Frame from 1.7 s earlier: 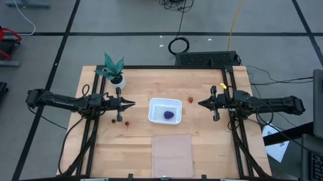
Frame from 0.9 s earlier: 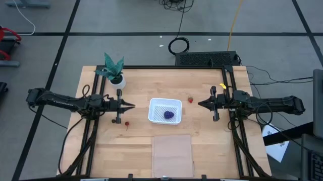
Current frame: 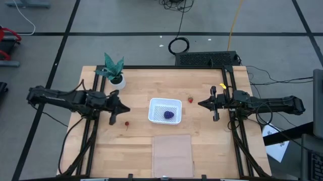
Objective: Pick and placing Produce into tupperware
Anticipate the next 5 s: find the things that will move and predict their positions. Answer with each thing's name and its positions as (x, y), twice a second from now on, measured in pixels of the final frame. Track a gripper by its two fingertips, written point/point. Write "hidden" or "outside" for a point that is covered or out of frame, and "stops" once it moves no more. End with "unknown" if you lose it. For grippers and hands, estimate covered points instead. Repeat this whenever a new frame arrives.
robot's left gripper: (130, 109)/(130, 110) (128, 109)/(128, 110) (126, 116)/(126, 117) (129, 114)/(129, 115) (128, 120)/(128, 121) (128, 122)/(128, 123) (130, 117)/(129, 125) (128, 116)/(125, 126) (131, 119)/(126, 128) stops

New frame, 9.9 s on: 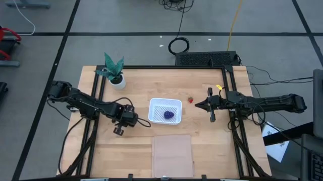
robot's left gripper: (129, 123)/(129, 123) (132, 119)/(132, 120) (137, 110)/(137, 110) (142, 104)/(141, 105) (150, 101)/(150, 103) (163, 103)/(163, 104) (166, 107)/(165, 108) (162, 107)/(162, 108) stops

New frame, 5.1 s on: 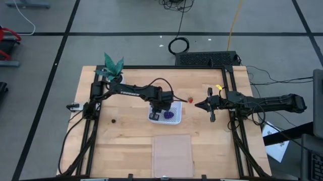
robot's left gripper: (160, 109)/(160, 110) (160, 110)/(160, 111) (160, 110)/(160, 111) (162, 109)/(161, 110) (161, 109)/(161, 111) (161, 109)/(161, 112) (161, 106)/(160, 110) (157, 105)/(157, 105) (155, 96)/(155, 96) (151, 92)/(151, 93) (143, 95)/(143, 95)

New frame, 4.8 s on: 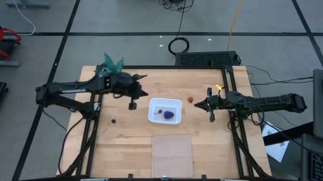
robot's left gripper: (148, 94)/(148, 94) (139, 98)/(139, 98) (136, 104)/(136, 104) (127, 101)/(127, 101) (128, 102)/(128, 102) (129, 105)/(129, 105) stops
robot's right gripper: (194, 105)/(194, 105) (194, 105)/(194, 105) (194, 105)/(194, 105) (196, 104)/(196, 104) (199, 106)/(199, 106) (198, 107)/(198, 107) (198, 106)/(198, 106) (195, 100)/(195, 100) (194, 100)/(194, 100) (195, 95)/(195, 95) (194, 95)/(194, 95)

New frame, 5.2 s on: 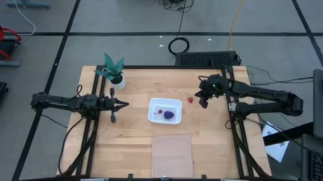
robot's right gripper: (194, 95)/(194, 95) (194, 93)/(194, 93) (192, 93)/(192, 93) (192, 93)/(192, 93) (193, 94)/(193, 93) (192, 98)/(195, 92) (189, 99)/(193, 93) (189, 101)/(194, 95) (188, 103)/(193, 97) (188, 101)/(191, 97) (188, 100)/(188, 99)

